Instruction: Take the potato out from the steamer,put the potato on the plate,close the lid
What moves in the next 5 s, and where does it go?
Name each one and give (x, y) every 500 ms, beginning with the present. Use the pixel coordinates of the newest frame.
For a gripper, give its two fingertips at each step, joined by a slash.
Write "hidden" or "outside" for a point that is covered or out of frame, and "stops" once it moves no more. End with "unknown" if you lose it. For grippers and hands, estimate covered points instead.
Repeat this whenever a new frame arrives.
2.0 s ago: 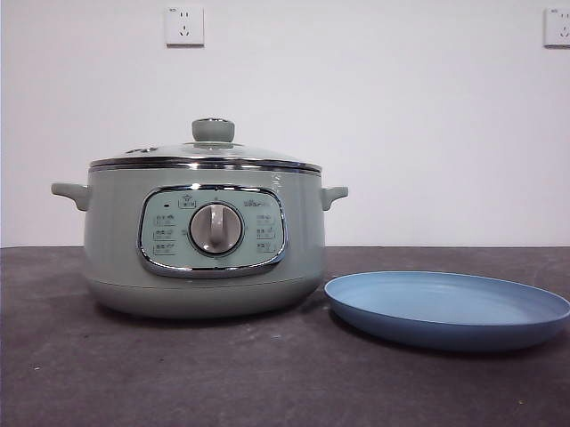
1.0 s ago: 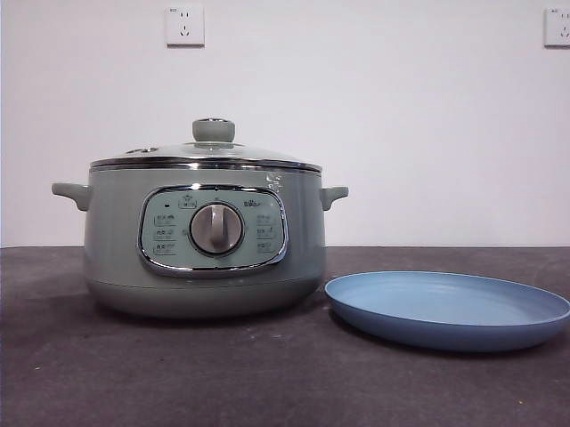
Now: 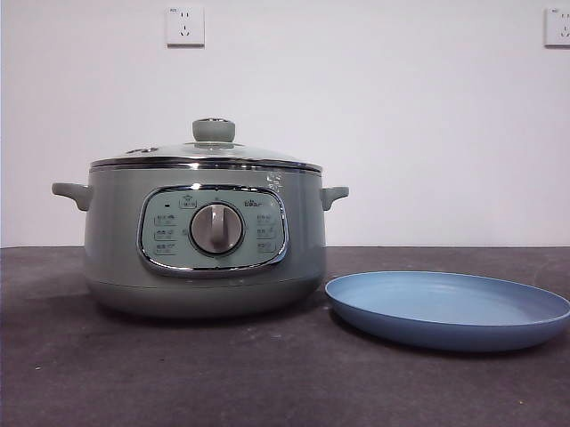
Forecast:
glass lid with knob: (206, 151) (206, 151) (206, 151) (206, 151) (206, 151) (204, 148) (164, 92) (100, 9) hidden hidden hidden
left gripper: outside outside (152, 47)/(193, 11) (200, 116)/(249, 96) (197, 147)/(246, 139) (197, 138)/(235, 132) (196, 123)/(230, 118) outside outside outside outside
right gripper: outside outside outside outside outside outside outside (350, 24)/(401, 63) (242, 87)/(307, 114) (186, 158)/(254, 171) (176, 211)/(241, 216)

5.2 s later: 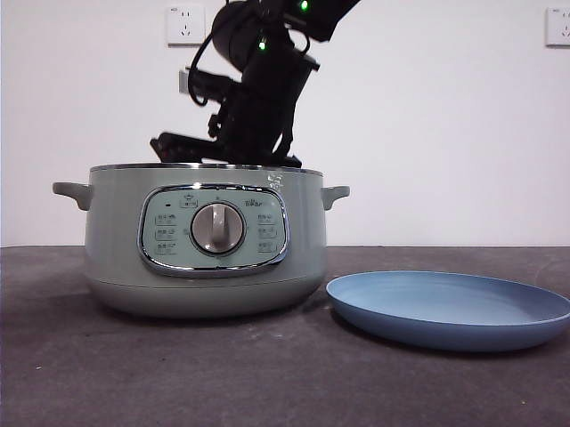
glass lid with knob: hidden hidden hidden hidden hidden hidden (70, 0) (85, 0) (108, 6) (139, 36) (172, 89)
brown potato: hidden hidden hidden (250, 59) (360, 36) (419, 101) (431, 221) (448, 277) (460, 286) stops
right gripper: (175, 226)/(240, 230) (188, 231)/(237, 230) (189, 229)/(237, 229) (217, 58)/(274, 63) (325, 33)/(387, 31) (382, 103)/(445, 96) (393, 224)/(456, 216) (408, 279)/(471, 274) (411, 284)/(485, 283) (407, 214)/(491, 225) (408, 131)/(489, 151)

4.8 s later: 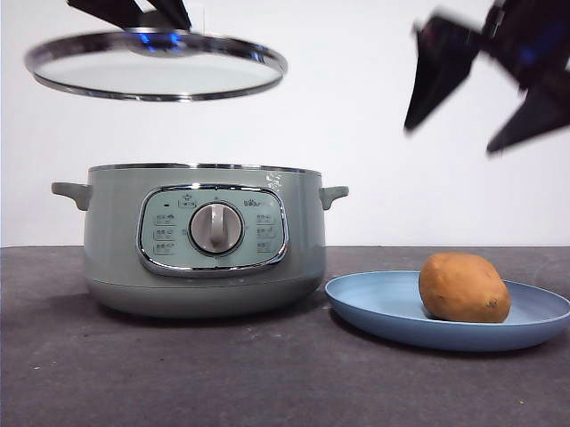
glass lid with knob: (157, 62) (190, 122) (206, 147) (208, 149) (207, 149) (201, 151) stops
left gripper: (147, 36)/(189, 28) (183, 106)/(221, 101) (199, 136)/(235, 131) (199, 138)/(235, 133) (197, 138)/(234, 133) (194, 139)/(230, 136) (164, 103)/(218, 94) outside outside outside outside

